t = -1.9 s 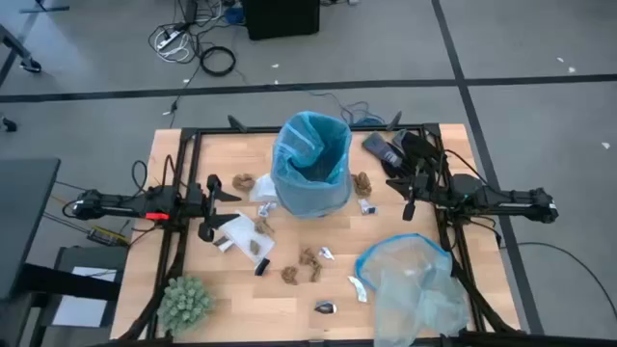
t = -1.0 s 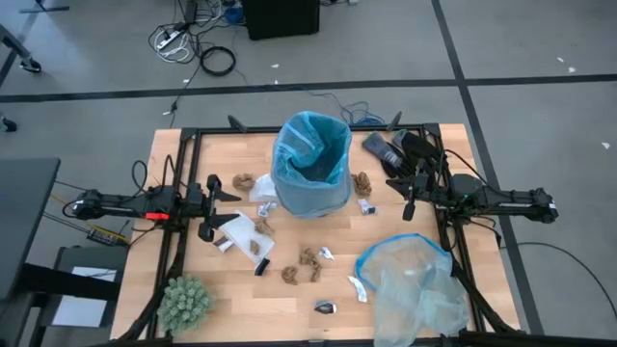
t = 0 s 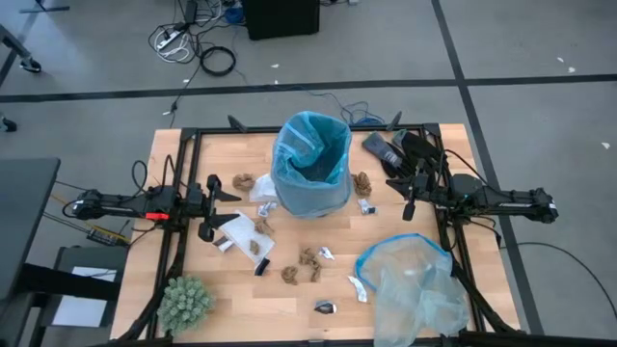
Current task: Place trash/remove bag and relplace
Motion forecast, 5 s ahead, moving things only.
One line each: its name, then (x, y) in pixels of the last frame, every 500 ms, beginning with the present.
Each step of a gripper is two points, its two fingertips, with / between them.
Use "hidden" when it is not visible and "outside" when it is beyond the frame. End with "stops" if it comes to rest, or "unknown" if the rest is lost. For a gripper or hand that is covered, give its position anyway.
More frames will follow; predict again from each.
robot's left gripper: (242, 201)/(239, 217) (241, 192)/(241, 207) (241, 192)/(241, 207) (241, 192)/(241, 207) (239, 189)/(239, 204) (234, 183)/(231, 195) (219, 164)/(215, 173) (215, 155)/(211, 159) (237, 162)/(242, 173) (229, 174)/(239, 186) (240, 182)/(248, 194)
robot's right gripper: (386, 181)/(386, 181) (386, 181)/(386, 181) (386, 181)/(386, 181) (386, 181)/(386, 181) (389, 173)/(389, 173) (402, 160)/(402, 160) (399, 160)/(399, 159) (399, 158)/(399, 158) (390, 134)/(390, 134) (359, 142)/(359, 142) (351, 145)/(351, 145)

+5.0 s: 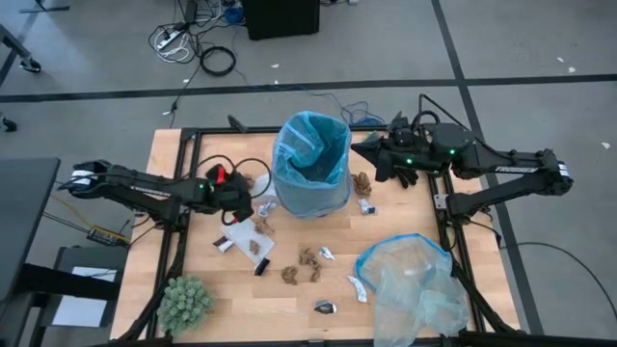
brown twine ball: (244, 182) hidden hidden hidden hidden hidden hidden (312, 155) hidden hidden hidden
robot's left gripper: (240, 182)/(248, 194) (249, 178)/(256, 191) (246, 183)/(250, 190) (249, 190)/(249, 191) (251, 172)/(251, 173) (284, 143)/(284, 143) (317, 155)/(318, 157) (310, 145)/(315, 158) (300, 120)/(310, 128) (315, 119)/(313, 119) (300, 102)/(299, 110)
robot's right gripper: (351, 145)/(351, 145) (351, 150)/(351, 150) (351, 153)/(351, 153) (352, 149)/(352, 149) (354, 156)/(354, 156) (351, 166)/(351, 166) (349, 169)/(350, 169) (345, 176)/(346, 168) (351, 152)/(349, 143) (374, 100)/(382, 94) (377, 95)/(386, 90)

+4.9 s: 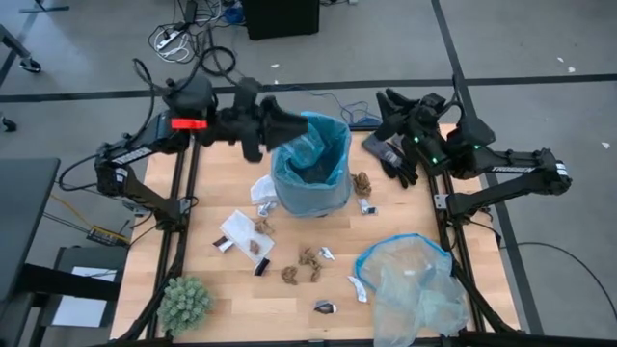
brown twine bundle: (362, 184) (362, 184) (362, 184) (362, 184) (360, 182) (365, 171) (375, 155) (364, 148) (347, 142) (331, 136) (317, 171)
robot's left gripper: (308, 117)/(306, 126) (277, 95)/(283, 104) (274, 148)/(281, 160) (262, 161)/(268, 173) (265, 171)/(270, 183) (259, 155)/(266, 166) (241, 152)/(249, 164) (246, 156)/(253, 169) (245, 168)/(253, 179) (243, 176)/(250, 188) (244, 188)/(252, 198)
robot's right gripper: (379, 92)/(388, 88) (364, 112)/(373, 105) (375, 171)/(382, 164) (367, 198)/(372, 191) (358, 194)/(365, 185) (363, 198)/(364, 197) (367, 178)/(367, 178) (366, 134)/(366, 134) (324, 145)/(324, 145) (323, 152)/(325, 146) (325, 150)/(329, 139)

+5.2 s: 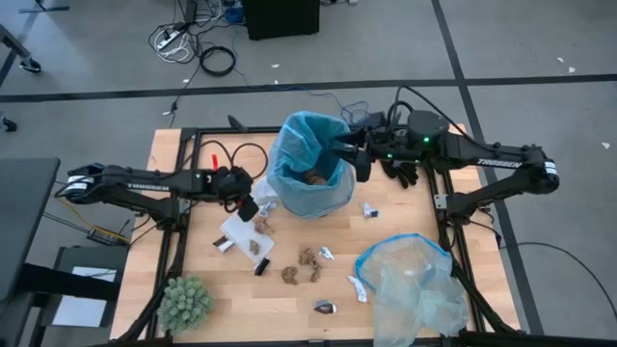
crumpled white tissue: (264, 189) (264, 189) (264, 189) (264, 189) (263, 187) (255, 165) (267, 135) (303, 134) (314, 159) (320, 179) (320, 179)
robot's left gripper: (246, 189)/(254, 199) (245, 180)/(255, 185) (252, 182)/(262, 187) (255, 188)/(257, 189) (253, 193)/(253, 193) (249, 170)/(249, 170) (253, 128)/(254, 128) (298, 135)/(298, 135) (310, 145)/(313, 151) (304, 138)/(309, 148) (287, 139)/(291, 151)
robot's right gripper: (330, 148)/(334, 137) (335, 147)/(339, 136) (337, 150)/(341, 139) (339, 150)/(343, 140) (341, 155)/(344, 147) (340, 156)/(342, 149) (340, 160)/(341, 154) (357, 161)/(358, 155) (366, 161)/(369, 155) (367, 173)/(371, 166) (366, 196)/(371, 191)

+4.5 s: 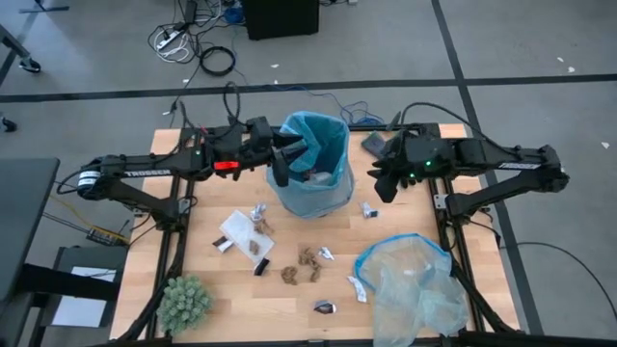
small white and dark wrapper: (369, 210) (369, 210) (369, 210) (369, 210) (369, 210) (369, 210) (368, 209) hidden (362, 157) (357, 147) (330, 159)
robot's left gripper: (304, 138)/(309, 148) (287, 139)/(291, 151) (270, 157)/(275, 168) (257, 165)/(263, 176) (239, 183)/(245, 192) (233, 209)/(239, 217) (235, 211)/(242, 218) (230, 218)/(237, 223) (230, 226)/(236, 231) (242, 227)/(247, 232) (248, 218)/(252, 225)
robot's right gripper: (367, 173)/(371, 166) (366, 196)/(371, 191) (370, 209)/(374, 203) (371, 215)/(377, 207) (375, 217)/(382, 208) (367, 217)/(375, 209) (363, 214)/(368, 209) (356, 204)/(356, 204) (365, 152)/(365, 152) (358, 139)/(358, 139) (328, 157)/(328, 157)

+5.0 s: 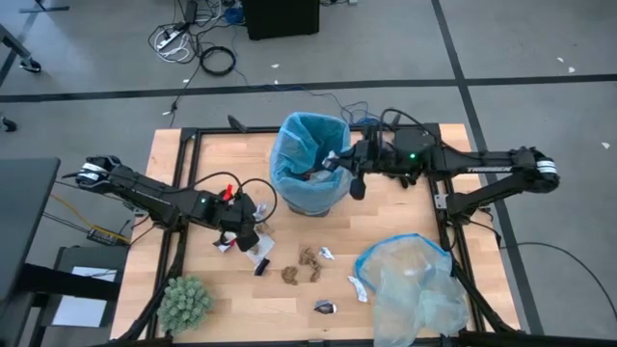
crumpled silver wrapper: (258, 211) hidden hidden hidden hidden hidden (253, 172) (282, 145) (313, 141) hidden hidden
robot's left gripper: (248, 218)/(252, 225) (254, 216)/(258, 223) (260, 212)/(266, 223) (252, 208)/(262, 216) (252, 213)/(258, 218) (243, 216)/(243, 217) (243, 184)/(243, 184) (287, 138)/(288, 139) (316, 142)/(317, 144) (315, 140)/(323, 151) (302, 148)/(306, 160)
robot's right gripper: (328, 158)/(328, 158) (326, 153)/(330, 140) (336, 148)/(343, 130) (355, 146)/(362, 129) (356, 150)/(364, 133) (358, 152)/(365, 136) (359, 147)/(367, 133) (361, 150)/(368, 138) (378, 159)/(385, 150) (367, 180)/(373, 169) (342, 199)/(346, 190)

